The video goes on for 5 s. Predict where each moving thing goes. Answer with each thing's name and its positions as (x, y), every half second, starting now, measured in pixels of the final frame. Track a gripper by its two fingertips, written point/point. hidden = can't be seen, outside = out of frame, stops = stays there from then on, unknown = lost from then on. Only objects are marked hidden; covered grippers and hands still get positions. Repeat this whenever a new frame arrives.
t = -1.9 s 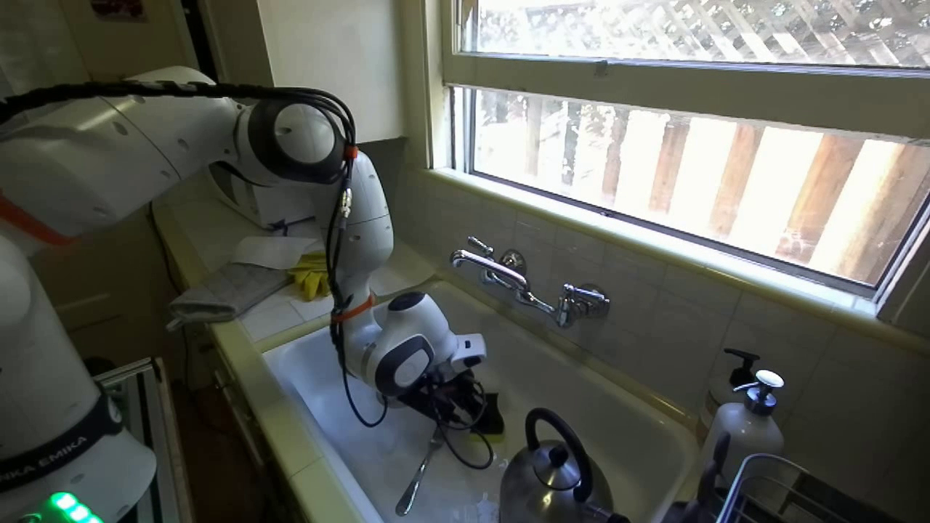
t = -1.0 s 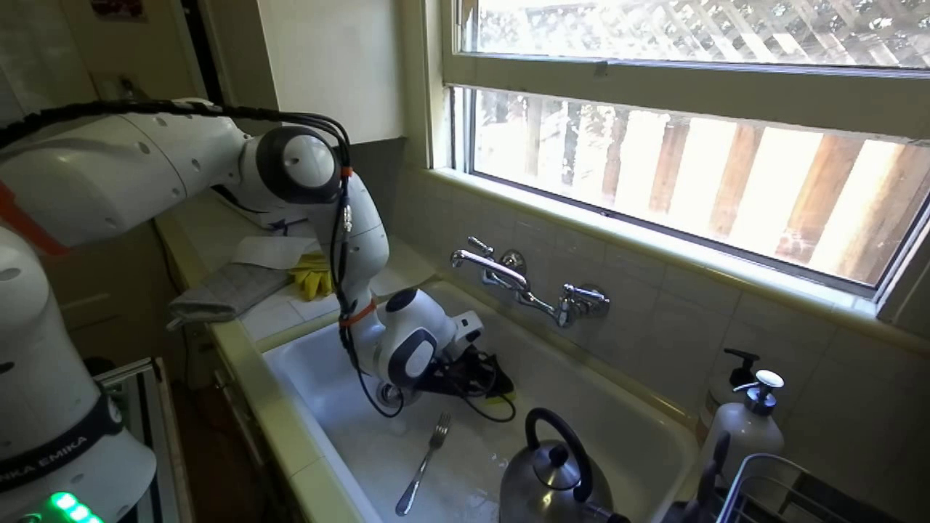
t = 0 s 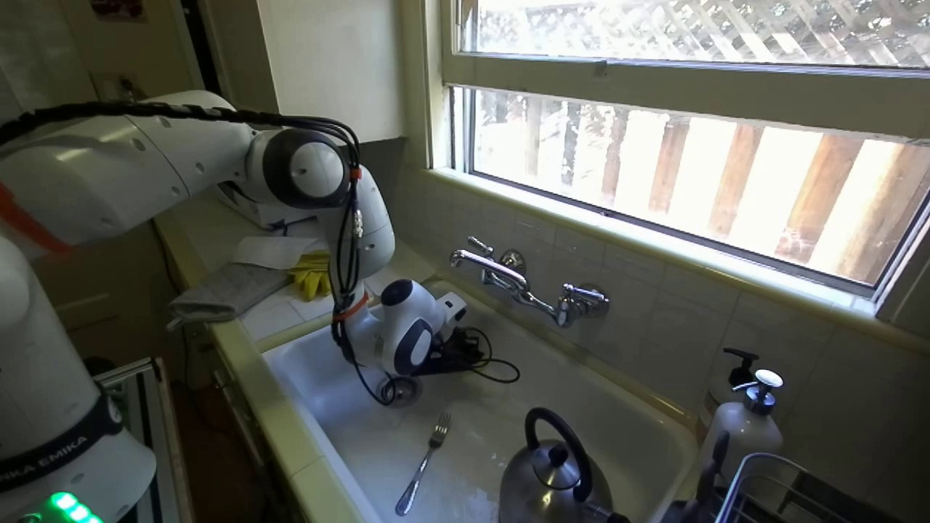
yellow and dark green sponge: (462, 352) (445, 341) (449, 343) (457, 350) (455, 350) (460, 349) (462, 349) (462, 349) (466, 356) (473, 370) (487, 389)
gripper: (467, 357)/(467, 357) (441, 343)/(441, 343) (440, 350)/(440, 350) (460, 363)/(460, 364) (458, 365)/(458, 366) (454, 354)/(453, 355) (455, 342)/(455, 342) (457, 338)/(457, 338) (461, 343)/(460, 343) (472, 362)/(472, 363) (484, 383)/(484, 384)

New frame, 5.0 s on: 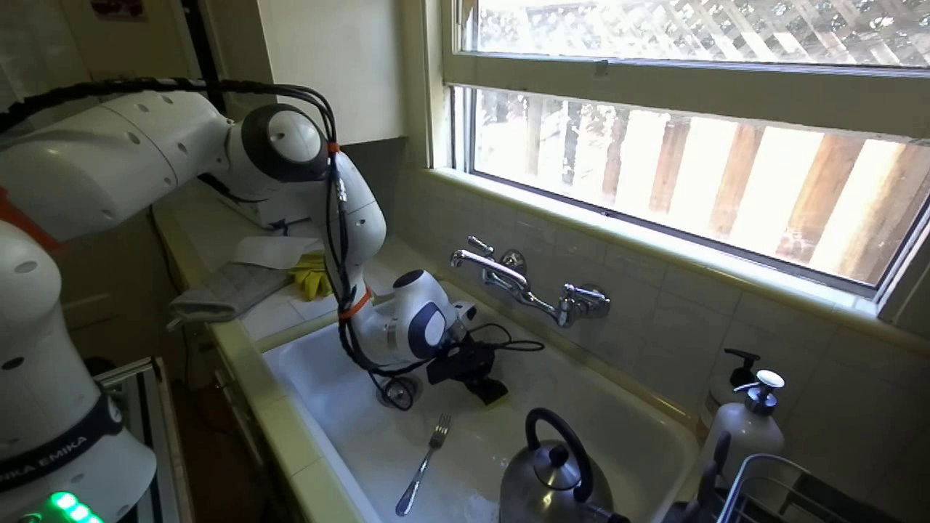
yellow and dark green sponge: (487, 389) (494, 404) (493, 413) (488, 425) (480, 440) (472, 450) stops
gripper: (484, 383)/(484, 384) (491, 396)/(490, 396) (489, 406)/(489, 406) (484, 416)/(484, 417) (478, 431)/(478, 431) (475, 441)/(465, 443) (478, 439)/(448, 438) (479, 428)/(444, 419) (480, 411)/(446, 399) (469, 383)/(437, 368) (462, 380)/(430, 363)

